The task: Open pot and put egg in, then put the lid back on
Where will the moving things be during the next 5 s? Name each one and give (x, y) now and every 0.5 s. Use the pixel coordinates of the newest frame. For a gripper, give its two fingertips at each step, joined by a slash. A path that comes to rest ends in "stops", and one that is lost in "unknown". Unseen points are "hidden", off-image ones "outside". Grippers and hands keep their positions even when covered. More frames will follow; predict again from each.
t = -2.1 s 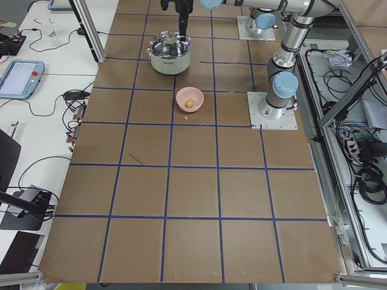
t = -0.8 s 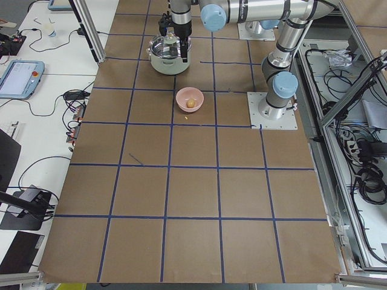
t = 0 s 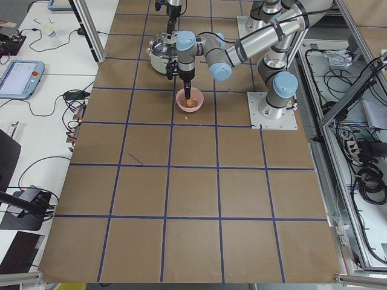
glass pot lid: (170, 44) (170, 44) (170, 43) (169, 39) (169, 22) (168, 6) (168, 0) stops
robot's left gripper: (188, 99)/(187, 87) (192, 104)/(191, 91) (193, 104)/(191, 92) (193, 105)/(192, 93) (192, 106)/(191, 94) (192, 107)/(191, 95) (192, 108)/(191, 96) (192, 108)/(191, 96) stops
robot's right gripper: (169, 39)/(172, 31) (170, 42)/(172, 34) (169, 41)/(171, 36) (168, 37)/(169, 32) (164, 14)/(166, 10) outside outside stops

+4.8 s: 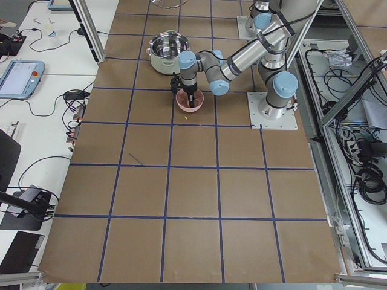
brown egg: (191, 103) (191, 103) (190, 103) (185, 91) (179, 75) (175, 66) (170, 56) (169, 53) (170, 54) stops
robot's left gripper: (192, 107)/(192, 99) (192, 107)/(192, 99) (191, 107)/(191, 98) (187, 100)/(187, 92) (181, 77)/(181, 69) (170, 52)/(171, 45) (167, 50)/(169, 43) (169, 55)/(171, 48) (170, 57)/(171, 50) (169, 56)/(171, 46) (172, 46)/(174, 35)

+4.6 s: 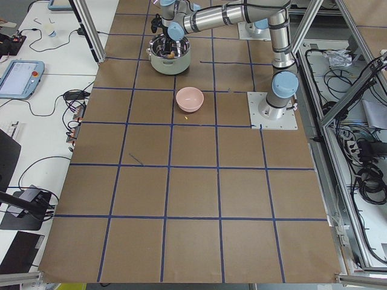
glass pot lid: (168, 0) (168, 7) (168, 14) (168, 30) (169, 42) stops
robot's left gripper: (169, 54)/(171, 44) (175, 43)/(177, 32) (188, 39)/(188, 27) (187, 45)/(187, 34) stops
robot's right gripper: outside outside (170, 4)/outside (168, 29)/(170, 25) (168, 40)/(170, 36) stops

